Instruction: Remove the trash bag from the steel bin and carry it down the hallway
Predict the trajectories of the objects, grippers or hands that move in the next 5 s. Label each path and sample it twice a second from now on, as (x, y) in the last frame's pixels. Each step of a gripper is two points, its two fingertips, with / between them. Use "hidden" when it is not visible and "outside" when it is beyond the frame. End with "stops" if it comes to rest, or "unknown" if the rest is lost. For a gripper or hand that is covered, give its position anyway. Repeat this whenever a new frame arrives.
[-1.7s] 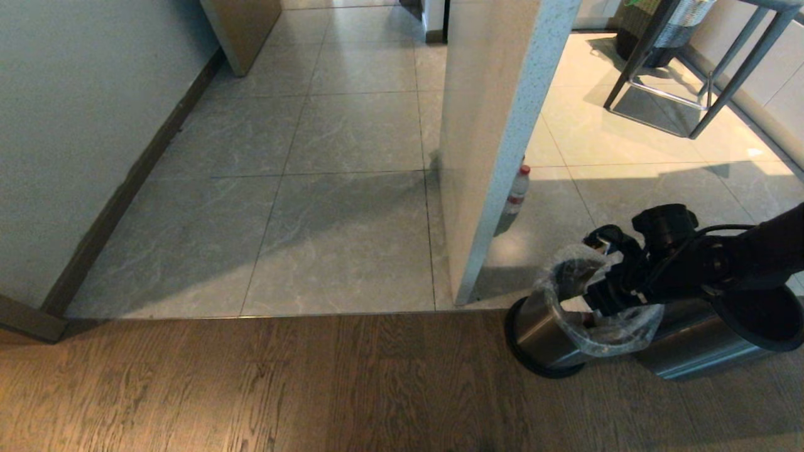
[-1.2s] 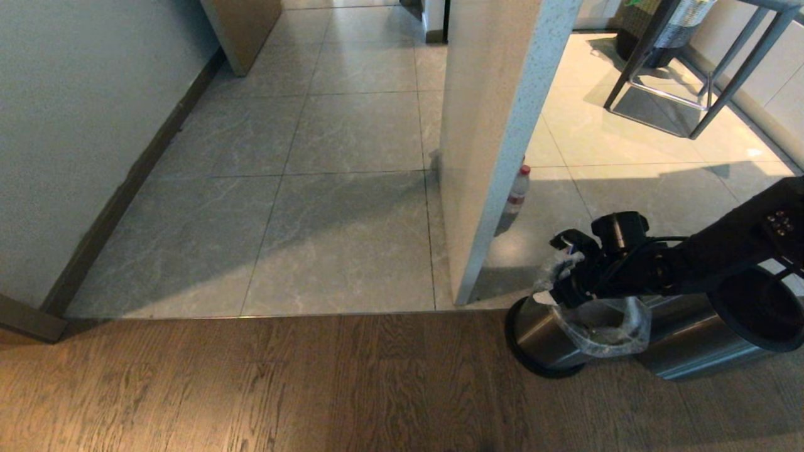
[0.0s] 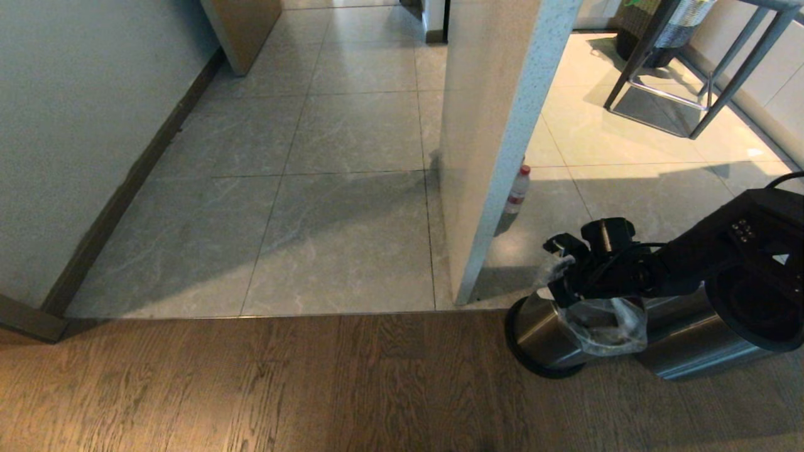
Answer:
clear plastic trash bag: (592, 305) (589, 289) (583, 283) (570, 292) (569, 293) (582, 284) (602, 273) (642, 287) (672, 315) (690, 328) (700, 335)
steel bin with black base: (575, 318) (568, 303) (559, 299) (547, 313) (540, 321) (540, 321) (547, 325) (577, 349) (584, 374) (587, 378) (599, 379)
robot's right gripper: (544, 290)/(563, 279) (556, 286)/(558, 285) (564, 280)/(566, 279) (586, 288)/(587, 288) (602, 294)/(603, 294) (621, 268)/(622, 268) (648, 233)/(650, 233) (688, 217)/(690, 216) (727, 263)/(729, 262) (764, 258)/(766, 257) (788, 239)/(789, 238)

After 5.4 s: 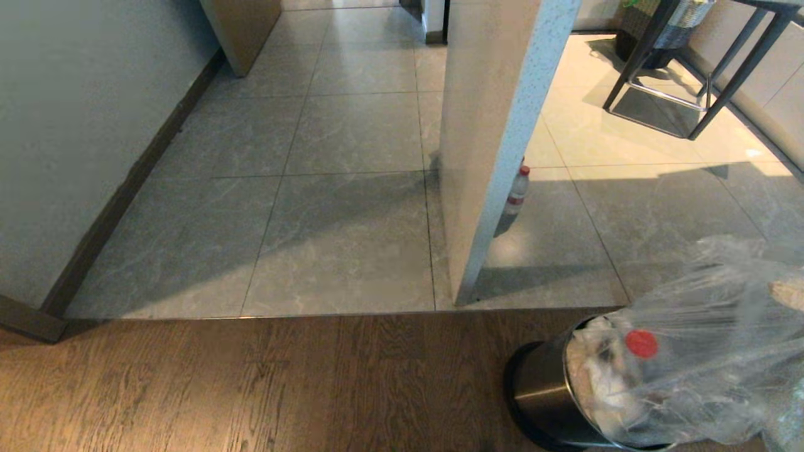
clear plastic trash bag: (699, 353) (697, 364) (691, 344) (700, 356) (710, 383) (714, 417) (719, 412) (719, 412) (719, 412) (719, 412) (710, 407)
steel bin with black base: (590, 388) (541, 413) (541, 413) (541, 413) (541, 413) (541, 413) (541, 413) (541, 413) (541, 413) (541, 413) (536, 391)
robot's right gripper: (780, 280)/(782, 279) (782, 277)/(784, 276) (788, 276)/(790, 275) outside outside outside outside stops

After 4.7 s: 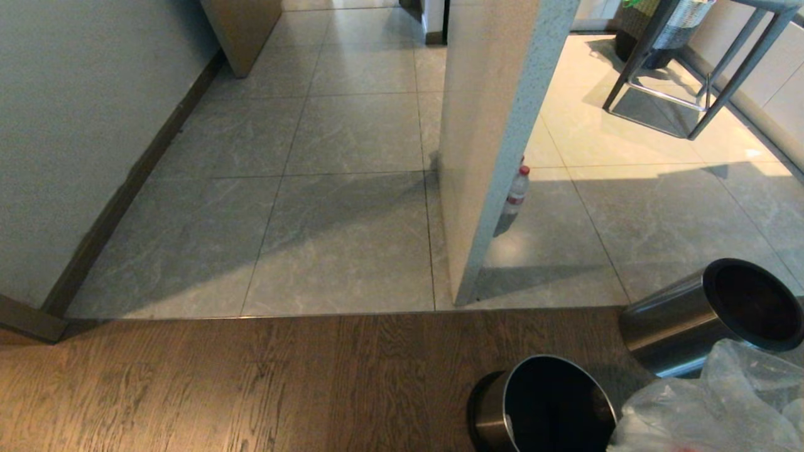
clear plastic trash bag: (719, 412) (710, 408) (721, 417) (708, 409) (720, 414) (717, 428) (715, 428) (714, 420) (701, 424) (682, 436) (653, 437)
steel bin with black base: (541, 413) (533, 379) (533, 375) (533, 375) (572, 373) (615, 371) (638, 370) (651, 369) (665, 387) (679, 414) (726, 443)

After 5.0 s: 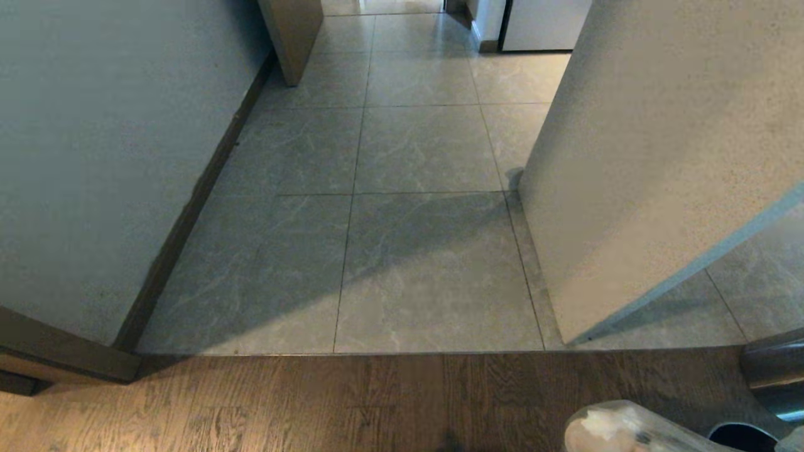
clear plastic trash bag: (653, 437) (636, 439) (649, 441) (665, 443) (689, 438) (712, 432) (713, 427) (662, 440) (647, 443) stops

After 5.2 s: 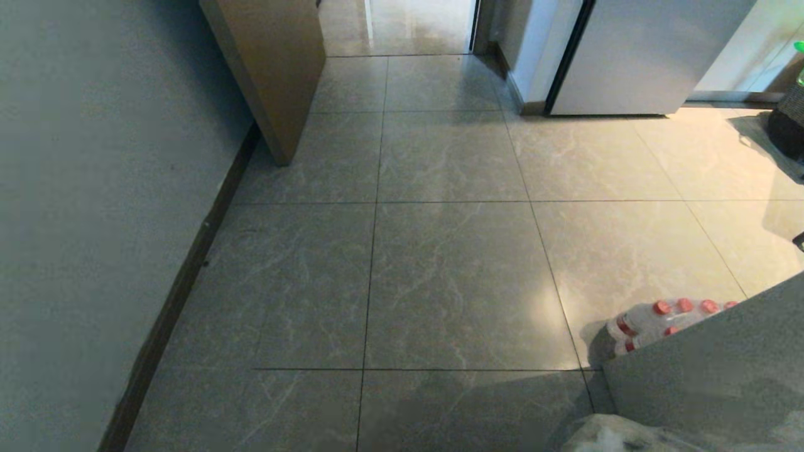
clear plastic trash bag: (641, 441) (662, 437) (667, 438) (671, 439) (691, 433) (712, 426) (717, 422) (725, 426) (706, 419) (717, 423) (706, 417)

